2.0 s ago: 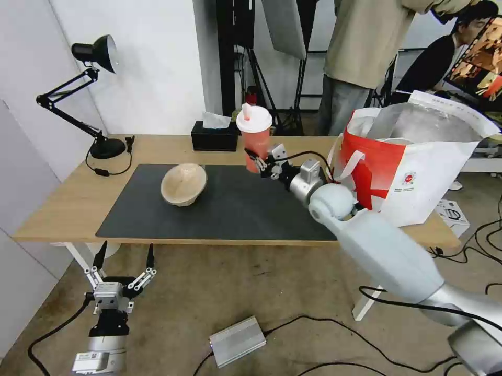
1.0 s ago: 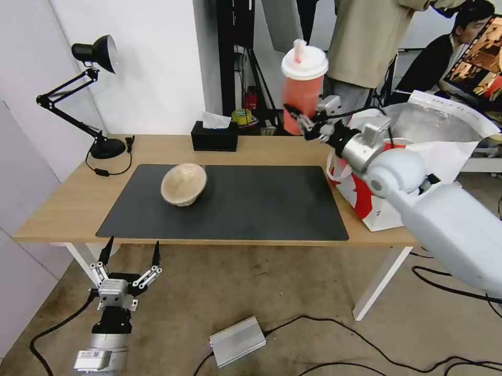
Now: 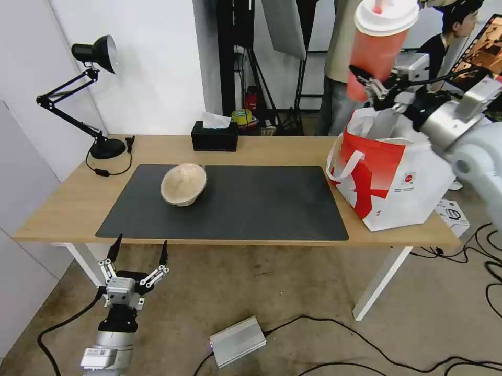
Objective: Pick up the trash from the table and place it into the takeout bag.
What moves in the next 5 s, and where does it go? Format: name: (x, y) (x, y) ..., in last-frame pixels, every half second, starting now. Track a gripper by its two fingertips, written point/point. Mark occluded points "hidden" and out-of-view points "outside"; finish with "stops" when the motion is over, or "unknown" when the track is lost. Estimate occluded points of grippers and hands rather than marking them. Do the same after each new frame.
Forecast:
pink cup with white lid: (380, 43) (404, 51) (420, 61) (418, 73) (408, 85) (404, 94) (407, 99) (403, 102) (397, 109) (392, 118) (385, 127)
robot's left gripper: (120, 237)/(167, 243) (127, 235)/(173, 242) (132, 233)/(178, 241) (134, 233)/(179, 241) (129, 234)/(175, 241) (129, 235)/(175, 241) (129, 235)/(175, 243) stops
robot's right gripper: (357, 64)/(354, 67) (388, 70)/(385, 73) (414, 77)/(411, 80) (413, 82)/(410, 85) (406, 91)/(403, 94) (412, 104)/(410, 108) (420, 105)/(418, 108) (417, 105)/(415, 108) (410, 111)/(408, 114) (410, 120)/(409, 124) (413, 111)/(404, 131)

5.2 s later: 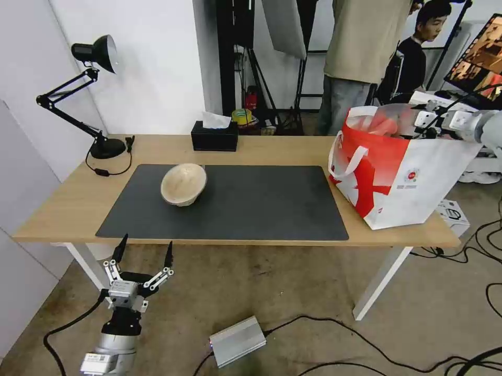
robot's left gripper: (126, 238)/(172, 244) (126, 235)/(172, 242) (124, 235)/(171, 242) (123, 230)/(171, 239) (110, 227)/(162, 235) (114, 217)/(167, 227) (122, 214)/(174, 225) (125, 213)/(176, 223) (126, 215)/(175, 224) stops
robot's right gripper: (416, 106)/(403, 135) (422, 96)/(407, 129) (429, 81)/(409, 118) (453, 38)/(414, 83) (470, 11)/(410, 47) (434, 83)/(382, 99) (413, 140)/(365, 152) (383, 181)/(339, 193) (369, 208)/(328, 221) (364, 217)/(324, 230) (363, 221)/(323, 235)

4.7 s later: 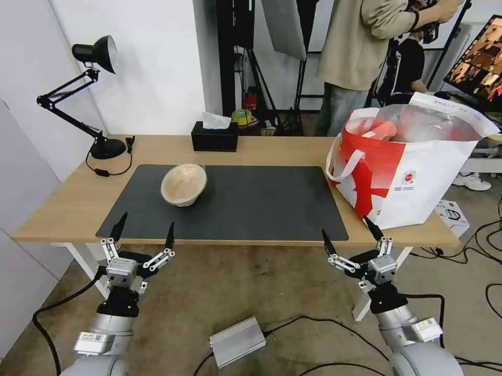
robot's left gripper: (125, 216)/(174, 225) (128, 217)/(176, 227) (136, 210)/(181, 223) (166, 202)/(202, 220) (177, 189)/(209, 209) (190, 185)/(217, 207) (199, 181)/(224, 203) (201, 181)/(224, 203) (194, 176)/(216, 199) (189, 172)/(211, 195) (188, 172)/(209, 195)

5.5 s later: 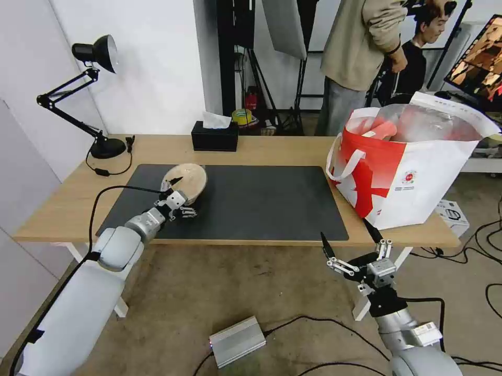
beige paper bowl: (184, 185) (184, 185) (184, 185) (180, 183) (176, 180) (178, 180) (179, 176) (185, 160) (208, 119) (236, 81) (278, 62)
robot's left gripper: (181, 177)/(202, 201) (173, 180)/(195, 203) (174, 181)/(193, 201) (182, 184)/(191, 195) (187, 191)/(187, 191) (189, 192)/(189, 192) (189, 186)/(190, 186) (195, 172)/(195, 172) (213, 133)/(214, 133) (244, 96)/(244, 96) (291, 75)/(291, 76)

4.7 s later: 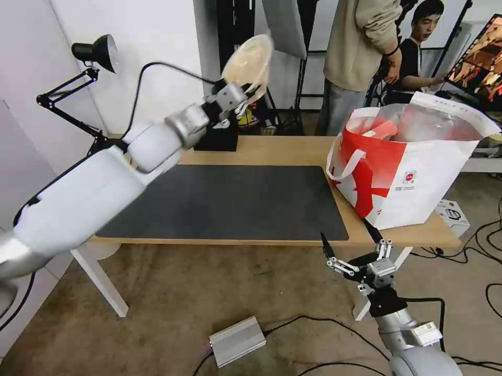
pink cup with white lid: (378, 133) (378, 133) (378, 133) (378, 133) (378, 133) (378, 133) (375, 134) (367, 139) stops
beige paper bowl: (248, 70) (297, 56) (328, 53) (351, 55) (372, 63) (367, 80) (363, 96) (362, 106) (367, 108) (372, 110) (374, 109)
robot's left gripper: (257, 85)/(257, 85) (308, 72)/(308, 72) (337, 69)/(337, 69) (360, 73)/(360, 74) (378, 86)/(378, 86) (370, 100)/(370, 100) (363, 119)/(363, 119) (359, 130)/(359, 130) (361, 132)/(361, 132) (364, 131)/(364, 132) (367, 131)/(365, 134)

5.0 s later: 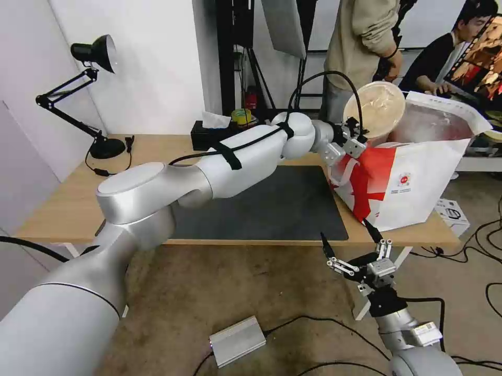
beige paper bowl: (374, 110) (377, 103) (382, 102) (388, 112) (381, 131) (379, 134) (375, 138) (369, 137) stops
robot's left gripper: (366, 132)/(365, 134) (369, 126)/(366, 129) (372, 120)/(368, 124) (377, 131)/(372, 134) (383, 127)/(361, 141) (390, 114)/(357, 136) (396, 93)/(364, 122) (387, 74)/(366, 115) (354, 56)/(352, 100) (297, 45)/(318, 79) (257, 45)/(292, 67)

